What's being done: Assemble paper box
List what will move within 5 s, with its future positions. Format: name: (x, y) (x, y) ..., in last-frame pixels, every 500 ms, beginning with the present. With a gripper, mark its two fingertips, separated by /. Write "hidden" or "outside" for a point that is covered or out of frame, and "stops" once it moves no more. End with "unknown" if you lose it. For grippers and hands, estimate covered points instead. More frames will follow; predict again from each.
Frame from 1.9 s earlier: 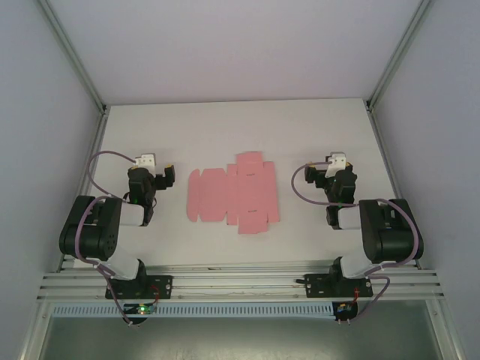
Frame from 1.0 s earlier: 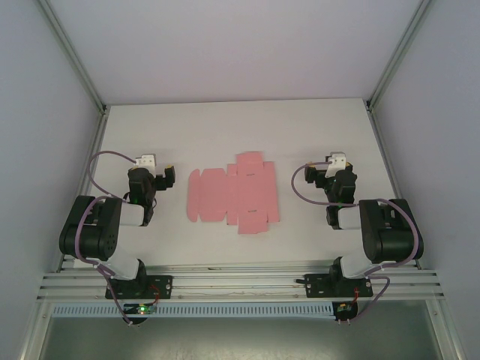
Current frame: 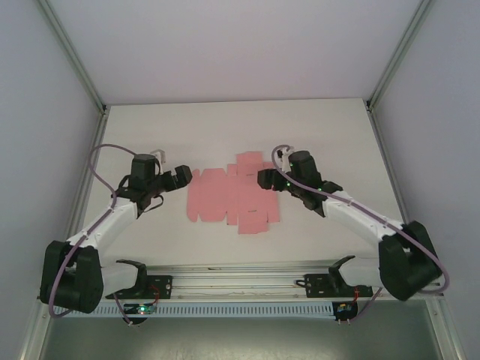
pink paper box: (235, 193) (235, 193) (235, 192) (235, 190) (236, 182) (237, 170) (238, 164) (239, 166) (243, 168) (246, 170) (237, 179)
robot's left gripper: (167, 178)/(188, 171) (174, 186)/(194, 178) (183, 191)/(202, 183) (196, 190)/(207, 183) (203, 178)/(204, 178) (197, 166)/(197, 166) (201, 171)/(201, 171) (200, 172)/(200, 172) (194, 171)/(195, 171) (167, 181)/(188, 177) (165, 182)/(188, 178)
robot's right gripper: (260, 172)/(277, 171) (257, 189)/(269, 190) (259, 188)/(270, 189) (260, 187)/(270, 188) (262, 186)/(274, 187) (280, 159)/(297, 157) (274, 167)/(285, 164) (277, 166)/(281, 164) (281, 165)/(281, 165) (281, 169)/(281, 169) (260, 175)/(260, 175)

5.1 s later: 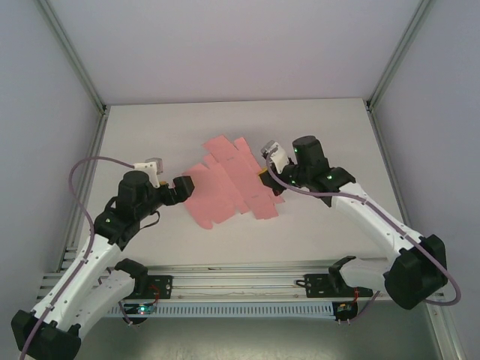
pink paper box: (233, 182) (240, 195) (250, 198) (251, 200) (249, 200) (248, 197) (246, 193) (245, 188) (242, 185) (241, 182) (240, 180)
robot's left gripper: (168, 182)/(191, 178) (174, 182)/(196, 180) (185, 179)/(205, 181) (203, 169)/(218, 180) (219, 172)/(224, 178) (224, 173)/(224, 173) (221, 169)/(221, 169) (225, 163)/(225, 163) (229, 157)/(230, 157) (236, 155)/(236, 155) (233, 155)/(243, 155)
robot's right gripper: (259, 172)/(259, 172) (254, 169)/(254, 169) (251, 169)/(250, 169) (249, 168)/(249, 168) (248, 167)/(248, 167) (250, 167)/(250, 166) (257, 164)/(257, 164) stops

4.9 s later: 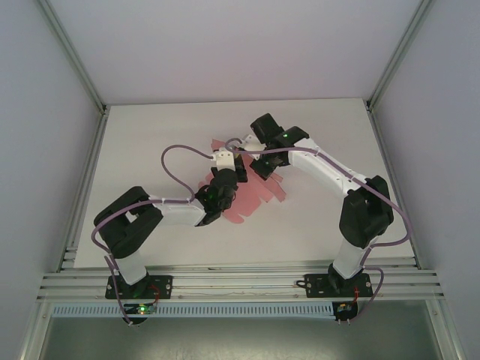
pink paper box: (241, 181) (235, 177) (233, 178) (231, 182) (232, 182) (233, 181) (231, 181) (234, 184) (238, 186) stops
robot's left gripper: (236, 153)/(238, 153) (190, 158)/(216, 156) (185, 174)/(205, 172) (192, 161)/(206, 161) (200, 156)/(210, 157) (208, 158)/(208, 158) (214, 163)/(214, 163) (225, 171)/(225, 171) (230, 171)/(230, 171) (218, 173)/(237, 173) (180, 174)/(208, 172)

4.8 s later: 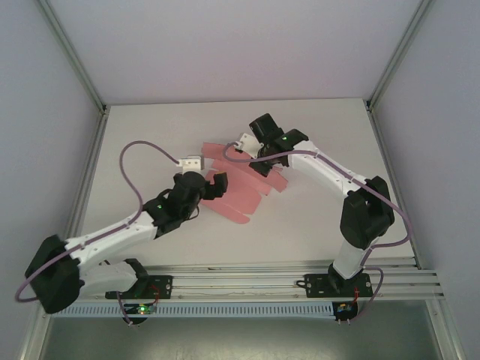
pink paper box: (240, 181) (242, 189) (243, 196) (244, 200) (244, 189) (244, 192) (246, 193) (247, 194) (248, 195) (248, 197) (247, 199)
robot's left gripper: (195, 173)/(222, 173) (167, 180)/(196, 177) (166, 182)/(194, 177) (161, 183)/(186, 176) (163, 181)/(188, 173) (161, 180)/(185, 172) (178, 173)/(200, 169) (202, 171)/(217, 172) (209, 181)/(222, 185) (216, 180)/(227, 186) (218, 180)/(228, 185)
robot's right gripper: (256, 159)/(256, 159) (257, 157)/(257, 157) (255, 156)/(255, 156) (255, 162)/(255, 162) (253, 161)/(253, 161) (254, 161)/(254, 161) (253, 163)/(253, 162) (253, 163)/(253, 163) (254, 164)/(254, 164) (253, 168)/(253, 168) (253, 170)/(253, 170)

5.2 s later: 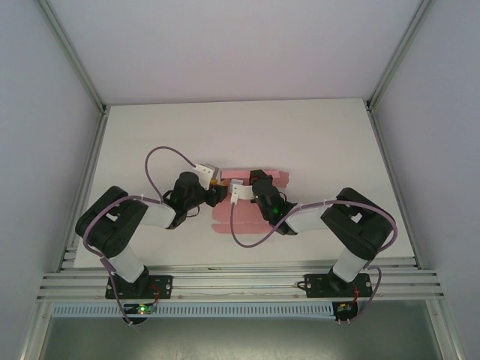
pink paper box: (247, 200) (246, 200) (245, 200) (243, 201) (242, 204) (241, 205) (241, 205) (241, 205) (241, 205) (236, 201) (229, 200)
robot's left gripper: (219, 180)/(228, 184) (222, 180)/(228, 183) (222, 180)/(225, 181) (221, 181)/(222, 181) (217, 184)/(218, 184) (215, 187)/(216, 187) (213, 183)/(220, 182) (213, 181)/(220, 181) (217, 181)/(219, 181) (214, 181)/(215, 181) (203, 174)/(204, 174)
robot's right gripper: (253, 171)/(253, 170) (254, 172)/(254, 172) (253, 172)/(253, 172) (250, 175)/(250, 175) (248, 177)/(248, 177) (246, 177)/(246, 177) (247, 177)/(247, 177) (246, 177)/(246, 177) (246, 177)/(246, 177) (245, 188)/(246, 179) (249, 190)/(267, 162)

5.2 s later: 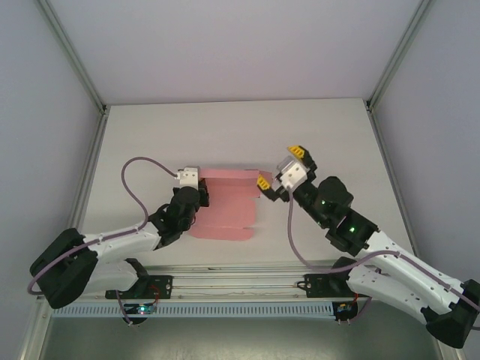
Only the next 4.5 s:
pink paper box: (227, 203) (225, 205) (224, 205) (226, 207) (224, 207) (225, 204) (227, 199) (229, 194) stops
robot's right gripper: (262, 171)/(288, 148) (260, 167)/(285, 149) (249, 182)/(269, 160) (251, 180)/(271, 158) (245, 181)/(252, 170) (242, 181)/(245, 177) (236, 172)/(236, 171) (232, 164)/(232, 164) (231, 169)/(237, 168) (249, 178)/(268, 172)

